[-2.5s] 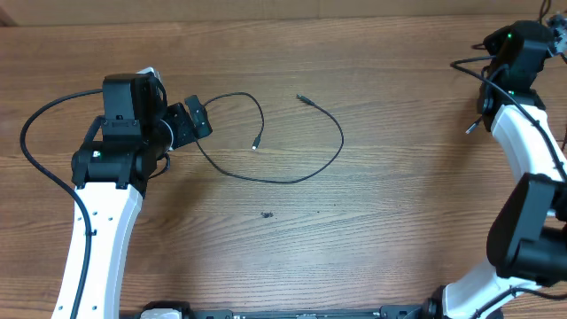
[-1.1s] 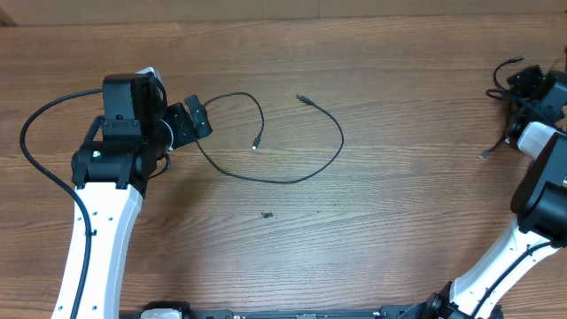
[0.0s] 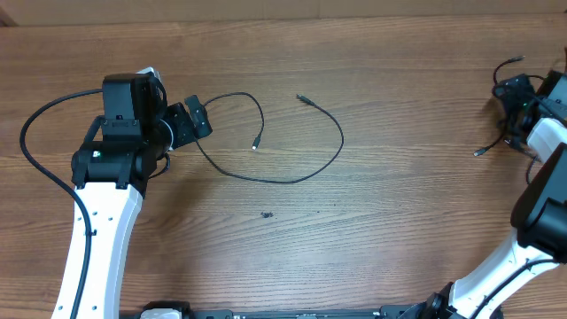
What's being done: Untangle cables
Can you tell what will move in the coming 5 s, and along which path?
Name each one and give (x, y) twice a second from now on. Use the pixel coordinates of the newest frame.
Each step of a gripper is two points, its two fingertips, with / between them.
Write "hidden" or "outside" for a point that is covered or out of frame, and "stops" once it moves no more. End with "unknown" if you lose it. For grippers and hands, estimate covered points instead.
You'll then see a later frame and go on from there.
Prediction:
robot's right gripper: (506, 83)/(519, 117) (514, 69)/(523, 106) (517, 73)/(523, 110) (520, 72)/(526, 109) (534, 56)/(539, 88) (530, 67)/(538, 100) (523, 74)/(535, 109) (486, 75)/(506, 112) (352, 134)/(390, 152) (290, 196)/(325, 175) (262, 206)/(291, 178)

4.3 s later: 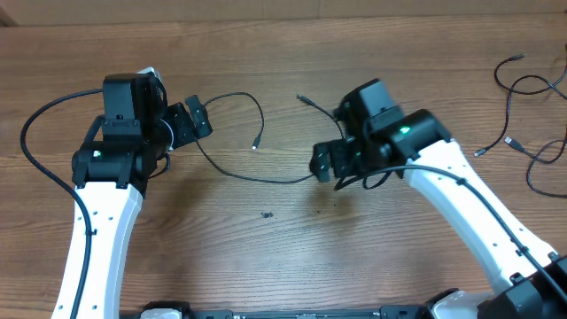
thin black cable: (265, 142) (265, 142) (265, 142) (265, 142) (265, 142) (265, 142) (265, 142) (269, 135) (270, 133) (261, 153) (252, 172)
robot's right gripper: (313, 169)/(354, 163) (272, 211)/(302, 184) (256, 200)/(277, 167) (246, 196)/(262, 165) (241, 195)/(256, 164) (240, 189)/(251, 165) (246, 178)/(246, 177) (259, 173)/(259, 173) (285, 154)/(285, 154) (304, 137)/(305, 137) (290, 164)/(310, 153)

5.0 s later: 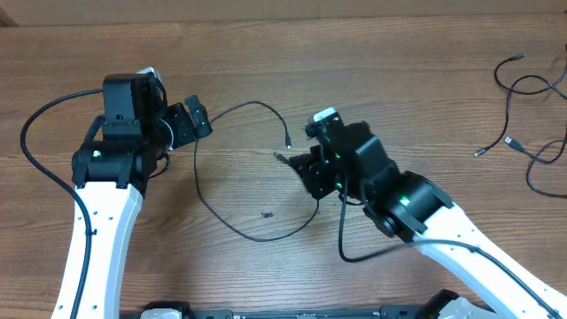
thin black cable: (252, 172) (252, 172) (252, 172) (252, 172) (252, 172) (252, 172) (252, 172) (253, 169) (255, 166) (271, 149) (320, 129)
robot's right gripper: (290, 164)/(310, 153) (262, 215)/(290, 197) (239, 253)/(263, 222) (242, 252)/(264, 221) (237, 266)/(254, 230) (236, 260)/(251, 226) (235, 251)/(246, 223) (241, 235)/(241, 235) (255, 226)/(255, 226) (279, 177)/(279, 177) (347, 145)/(347, 145)

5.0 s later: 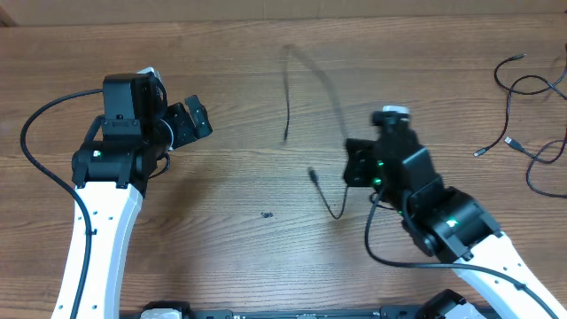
thin black cable: (320, 129) (362, 152) (399, 172) (443, 178) (469, 183) (480, 188) (485, 191) (485, 205) stops
robot's right gripper: (347, 145)/(347, 145) (414, 172)/(414, 172) (472, 200)/(472, 200) (529, 213)/(529, 213) outside outside outside outside (495, 147)/(509, 187) (389, 128)/(416, 156) (372, 151)/(402, 178)

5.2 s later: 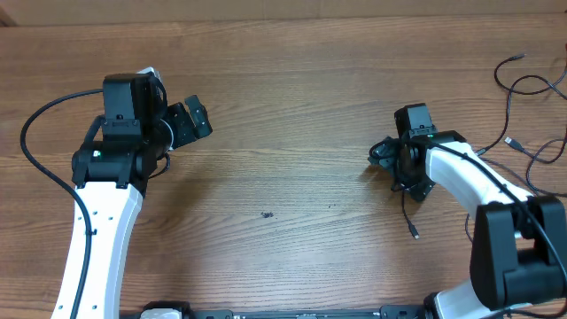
thin black cable: (485, 205) (485, 205) (485, 205) (489, 209) (493, 214) (501, 229) (514, 234) (518, 236) stops
robot's right gripper: (377, 161)/(408, 188) (385, 167)/(417, 192) (411, 178)/(418, 184) (423, 183)/(423, 183) (441, 195)/(441, 195) (476, 208)/(476, 208) (511, 212)/(511, 212) (519, 201)/(520, 221) (511, 204)/(515, 226) (515, 191)/(526, 228) (518, 193)/(531, 233)

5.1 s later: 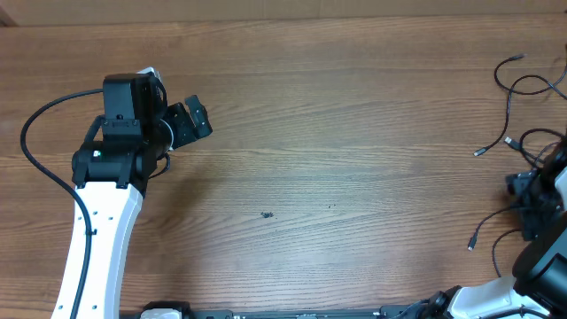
thin black cable: (520, 237) (520, 237) (520, 236) (523, 235) (527, 234) (531, 233) (535, 231) (539, 229) (544, 227) stops
robot's right gripper: (514, 196)/(528, 236) (510, 199)/(522, 239) (513, 207)/(519, 226) (517, 215)/(517, 215) (521, 212)/(521, 212) (533, 212)/(533, 212) outside outside outside (525, 117)/(549, 155) (415, 121)/(460, 133)

